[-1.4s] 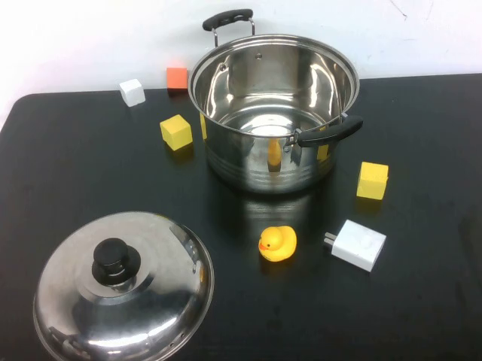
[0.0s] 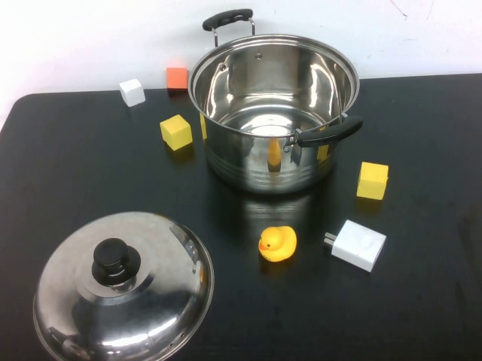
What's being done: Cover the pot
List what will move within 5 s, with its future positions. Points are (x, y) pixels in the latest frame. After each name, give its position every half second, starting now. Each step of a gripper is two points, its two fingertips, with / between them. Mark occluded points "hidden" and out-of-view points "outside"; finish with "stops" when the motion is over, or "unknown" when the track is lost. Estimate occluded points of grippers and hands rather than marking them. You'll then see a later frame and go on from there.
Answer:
steel pot lid with black knob: (123, 287) (123, 287) (123, 287) (123, 286) (122, 285) (151, 196) (200, 50) (279, 68) (274, 74) (276, 77) (276, 77)
robot's left gripper: outside outside outside (82, 220)/(124, 234) (108, 235)/(132, 243) (97, 161)/(121, 165) outside (282, 5)/(305, 13) (276, 25)/(298, 31) (275, 28)/(298, 31) (272, 26)/(302, 30)

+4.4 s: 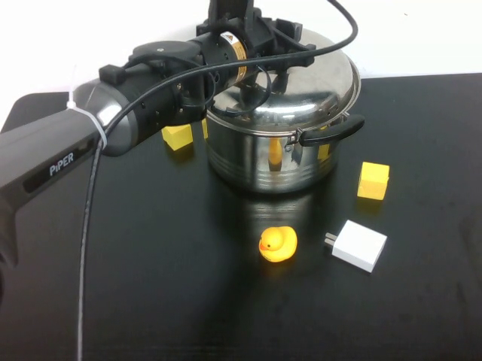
robot's left gripper: (275, 26)/(298, 29) (276, 29)/(299, 32) outside outside outside outside outside outside outside outside outside

